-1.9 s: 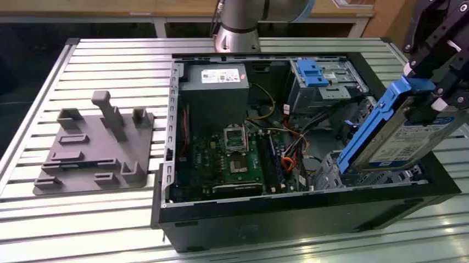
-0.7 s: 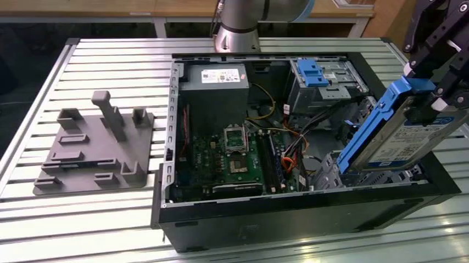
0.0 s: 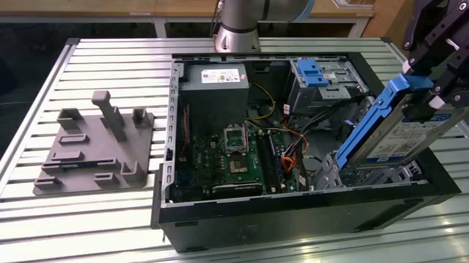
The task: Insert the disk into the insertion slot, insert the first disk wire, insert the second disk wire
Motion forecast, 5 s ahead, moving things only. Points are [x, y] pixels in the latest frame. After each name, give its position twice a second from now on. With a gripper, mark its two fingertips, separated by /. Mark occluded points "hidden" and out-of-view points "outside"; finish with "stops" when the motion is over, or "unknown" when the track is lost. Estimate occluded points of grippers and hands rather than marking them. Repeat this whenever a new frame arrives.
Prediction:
hard disk in blue caddy: [402, 126] [399, 119] [398, 115] [398, 115] [399, 114] [400, 114] [403, 114] stops
gripper: [398, 94]/[411, 112] [396, 90]/[408, 108] [395, 86]/[406, 105] [395, 86]/[406, 104] [395, 86]/[406, 105] [398, 86]/[409, 104] [399, 86]/[412, 104] [404, 86]/[417, 104] [404, 86]/[417, 104] [403, 85]/[416, 103] [401, 84]/[414, 102]

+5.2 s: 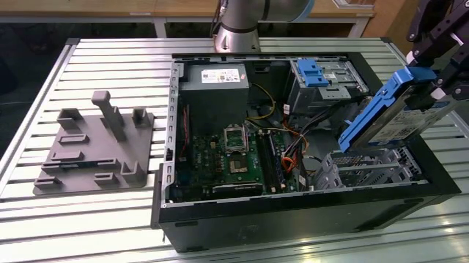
hard disk in blue caddy: [405, 112] [403, 112] [403, 112] [403, 113] [402, 114] [402, 115] [401, 116] [400, 117] [400, 118] stops
gripper: [401, 84]/[413, 102] [400, 84]/[411, 102] [399, 85]/[411, 102] [399, 85]/[410, 103] [398, 86]/[410, 104] [398, 87]/[409, 105] [397, 88]/[408, 106] [396, 90]/[408, 107] [396, 91]/[407, 109] [395, 93]/[406, 110] [394, 95]/[405, 113]

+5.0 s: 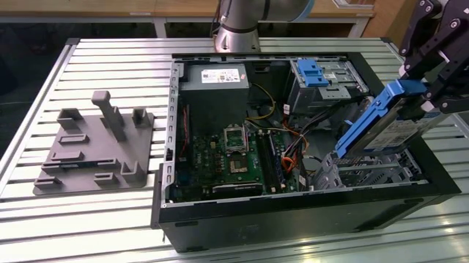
hard disk in blue caddy: [398, 121] [397, 122] [396, 124] [396, 126] [394, 128] [393, 129] [392, 131] [390, 132] [389, 134] [388, 136] [378, 146]
gripper: [394, 95]/[405, 113] [393, 98]/[404, 115] [393, 100]/[403, 117] [391, 102]/[402, 119] [390, 103]/[400, 121] [388, 105]/[399, 123] [387, 107]/[397, 125] [385, 110]/[395, 127] [383, 112]/[393, 129] [381, 115]/[390, 132] [378, 119]/[387, 136]

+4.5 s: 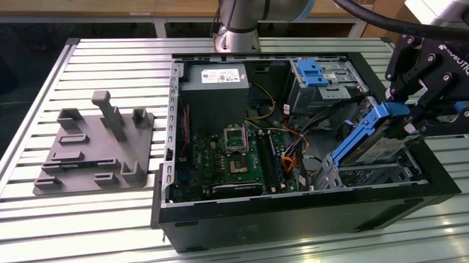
hard disk in blue caddy: [388, 136] [378, 146] [368, 157] [358, 168] [350, 176] stops
gripper: [381, 115]/[390, 132] [378, 119]/[387, 136] [376, 122]/[385, 139] [374, 119]/[387, 143] [373, 117]/[389, 145] [373, 117]/[388, 145] [373, 117]/[388, 145] [373, 116]/[388, 144] [371, 116]/[387, 143] [376, 125]/[394, 152] [380, 129]/[398, 156]

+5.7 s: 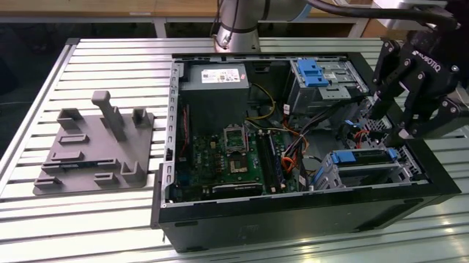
gripper: [374, 121]/[391, 145] [367, 110]/[382, 132] [371, 108]/[386, 129] [375, 111]/[391, 132] [383, 112]/[399, 133] [382, 110]/[397, 130] [376, 107]/[390, 125] [374, 109]/[387, 127] [374, 112]/[385, 127] [375, 113]/[385, 127] [376, 117]/[382, 125]

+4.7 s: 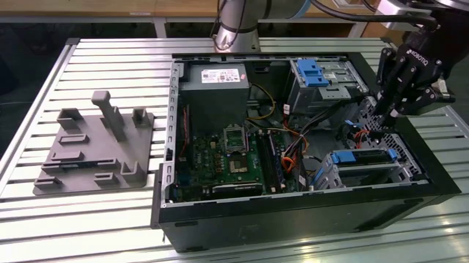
gripper: [376, 115]/[383, 126] [376, 118]/[381, 125] [378, 121]/[383, 128] [380, 125]/[386, 131] [380, 125]/[386, 132] [379, 128]/[384, 134] [378, 129]/[383, 135] [378, 130]/[384, 136] [378, 130]/[383, 137] [377, 131]/[382, 138] [375, 133]/[380, 139]

